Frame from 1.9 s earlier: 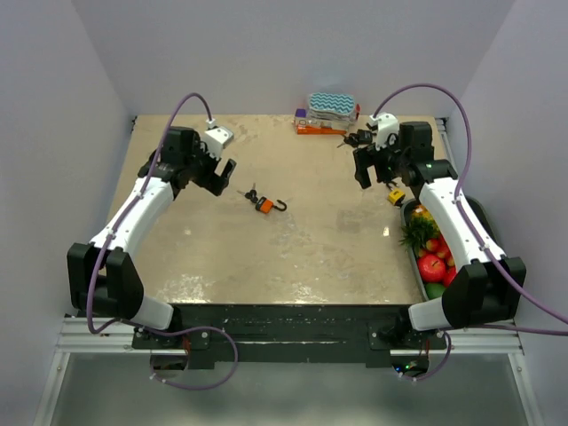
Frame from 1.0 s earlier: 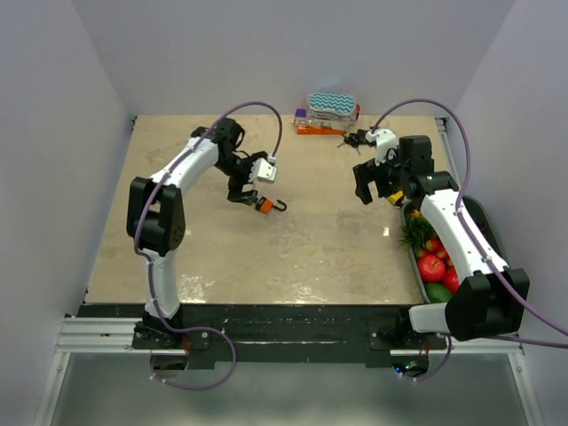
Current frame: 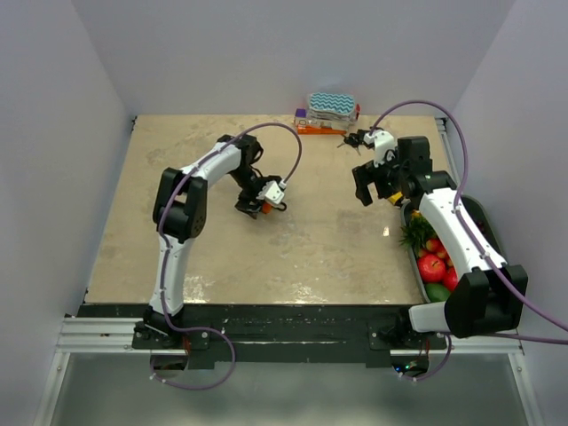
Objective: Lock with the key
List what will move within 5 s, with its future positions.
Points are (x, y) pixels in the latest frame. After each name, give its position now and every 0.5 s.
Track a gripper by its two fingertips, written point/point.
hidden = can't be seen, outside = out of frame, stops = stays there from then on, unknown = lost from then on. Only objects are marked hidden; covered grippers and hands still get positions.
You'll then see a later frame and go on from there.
orange padlock: (269, 206) (270, 206) (273, 158) (275, 157) hidden hidden hidden hidden (283, 157) (291, 165) (300, 174)
bunch of black-headed keys: hidden hidden (262, 171) (271, 176) hidden hidden hidden hidden hidden hidden (324, 193)
robot's left gripper: (270, 199)/(257, 218) (268, 203)/(263, 215) (266, 158)/(277, 165) (273, 164)/(283, 156) (273, 168)/(279, 153) (274, 167)/(277, 151) (275, 167)/(278, 151) (278, 168)/(281, 152) (257, 172)/(263, 144) (233, 149)/(250, 156) (278, 164)/(286, 197)
robot's right gripper: (358, 195)/(384, 180) (356, 195)/(383, 183) (352, 167)/(381, 164) (315, 165)/(343, 163) (284, 154)/(315, 153) (272, 160)/(302, 158) (270, 166)/(296, 163) (273, 161)/(284, 160) (282, 155)/(290, 154) (308, 137)/(313, 135) (302, 173)/(304, 168)

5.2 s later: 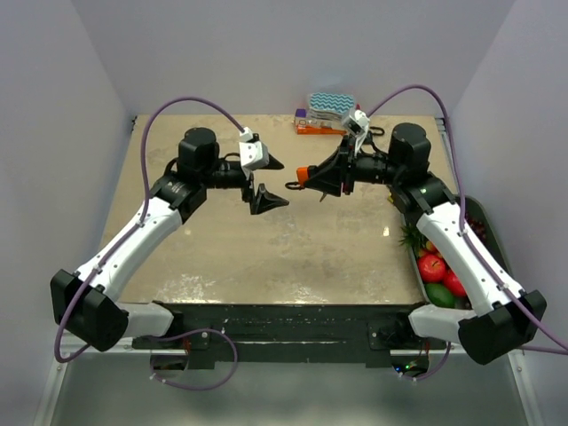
orange padlock: (303, 178) (304, 182) (305, 187) (308, 196) (308, 198) (307, 205) (307, 205) (304, 194) (296, 187) (297, 190) (297, 193)
bunch of black-headed keys: (324, 193) (326, 197) (325, 199) (325, 201) (326, 199) (326, 206) hidden (326, 205) (317, 203) (317, 206) (316, 209)
robot's left gripper: (283, 167)/(289, 201) (298, 188)/(298, 207) (297, 194)/(298, 195) (296, 198)/(296, 200) (294, 203)/(294, 204) (294, 208)/(294, 209) (296, 209)/(296, 210) (272, 169)/(281, 204) (274, 176)/(277, 200) (279, 187)/(279, 198) (284, 193)/(284, 195)
robot's right gripper: (305, 181)/(307, 175) (306, 186)/(308, 180) (306, 188)/(308, 182) (312, 185)/(328, 157) (324, 211)/(331, 176) (316, 216)/(317, 190) (312, 209)/(312, 203) (310, 202)/(312, 194) (299, 192)/(301, 185) (300, 197)/(301, 190) (298, 201)/(298, 193)

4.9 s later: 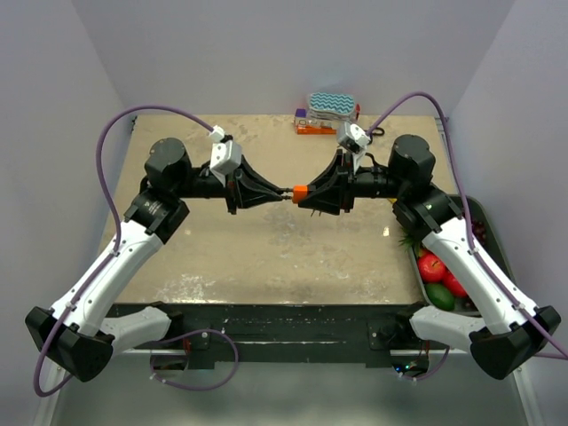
orange padlock: (297, 193) (298, 196) (298, 201) (296, 194) (293, 172) (286, 152) (281, 153) (277, 154) (272, 152) (267, 154) (266, 155)
bunch of black-headed keys: (316, 209) (314, 213) (312, 216) (311, 218) hidden (289, 173) (283, 173) (279, 174) (279, 174) (282, 177) (282, 181)
robot's left gripper: (283, 193)/(283, 195) (289, 196)/(289, 197) (291, 195)/(291, 196) (289, 206)/(288, 207) (262, 159)/(275, 172) (261, 146)/(276, 140) (269, 151)/(283, 144) (276, 158)/(287, 152) (275, 156)/(281, 152) (265, 155)/(272, 151) (265, 155)/(271, 151)
robot's right gripper: (298, 201)/(299, 193) (295, 202)/(296, 194) (292, 202)/(293, 194) (295, 222)/(296, 213) (288, 189)/(293, 181) (280, 160)/(286, 155) (274, 160)/(281, 155) (270, 162)/(276, 157) (264, 167)/(279, 154) (275, 170)/(286, 159) (277, 170)/(279, 167)

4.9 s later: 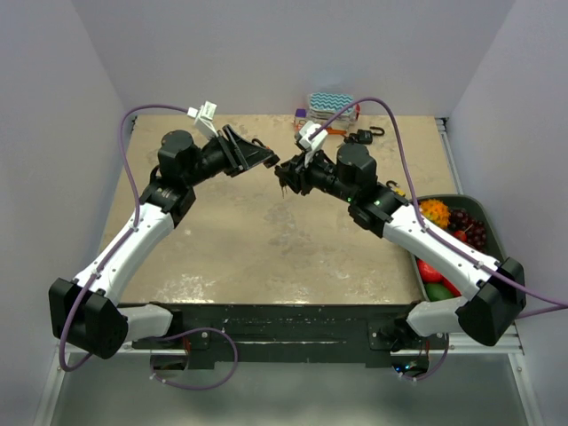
orange padlock: (267, 154) (264, 155) hidden (157, 202) (158, 205) (160, 210) stops
bunch of black-headed keys: (282, 181) (280, 178) (268, 189) (241, 195) (205, 204) (189, 212) (183, 215) stops
robot's left gripper: (265, 155)/(272, 151) (260, 155)/(266, 151) (194, 133)/(203, 126) (153, 184)/(167, 185) (151, 203)/(164, 205) (155, 208)/(167, 209) (155, 212)/(167, 213) (154, 212)/(170, 212) (138, 184)/(167, 186) (144, 140)/(175, 148) (150, 127)/(182, 137)
robot's right gripper: (276, 171)/(281, 166) (276, 170)/(276, 169) (278, 187)/(278, 187) (246, 190)/(246, 190) (204, 196)/(205, 195) (189, 211)/(189, 211) (183, 207)/(183, 207) (175, 206)/(185, 203) (189, 187)/(205, 182) (289, 116)/(313, 106) (384, 163)/(408, 149)

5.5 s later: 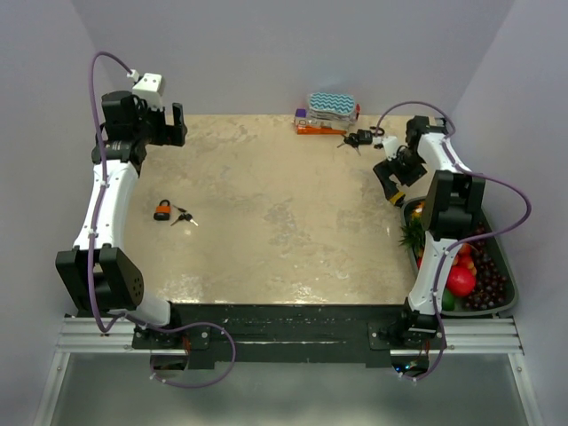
yellow padlock: (395, 193) (361, 198) (328, 203) (295, 208) (290, 224) (287, 240) (282, 228) (287, 205) stops
robot's left gripper: (152, 124)/(185, 129) (155, 123)/(187, 128) (178, 138)/(204, 147) (235, 183)/(241, 211) (272, 215)/(270, 234) (274, 230)/(274, 232) (270, 225)/(270, 226) (272, 202)/(272, 203) (277, 200)/(277, 201) (279, 201)/(279, 202) (270, 201)/(272, 214)
robot's right gripper: (389, 199)/(407, 185) (392, 201)/(402, 193) (355, 193)/(361, 186) (297, 218)/(296, 209) (286, 247)/(283, 237) (289, 250)/(285, 241) (299, 223)/(299, 205) (308, 216)/(309, 189) (294, 220)/(294, 197) (294, 213)/(294, 203) (296, 218)/(296, 208)

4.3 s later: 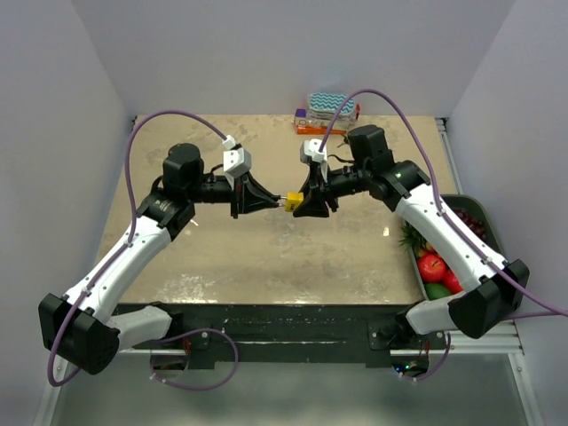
yellow padlock: (291, 201) (291, 205) (290, 208) (292, 206) (292, 206) (295, 207) (295, 209) (296, 211) (283, 198) (272, 175) (269, 167)
robot's left gripper: (277, 200)/(277, 201) (277, 201)/(277, 207) (269, 201)/(271, 214) (272, 201)/(273, 209) (274, 205)/(274, 206) (279, 207)/(279, 208) (283, 210)/(283, 210) (288, 212)/(288, 212) (275, 190)/(277, 198) (250, 162)/(267, 163) (255, 166)/(269, 161)
robot's right gripper: (294, 212)/(294, 202) (295, 216)/(295, 206) (296, 217)/(296, 207) (295, 216)/(296, 206) (295, 216)/(295, 206) (296, 216)/(297, 206) (296, 219)/(296, 209) (294, 223)/(296, 214) (282, 212)/(284, 202) (269, 181)/(275, 173) (261, 176)/(268, 168)

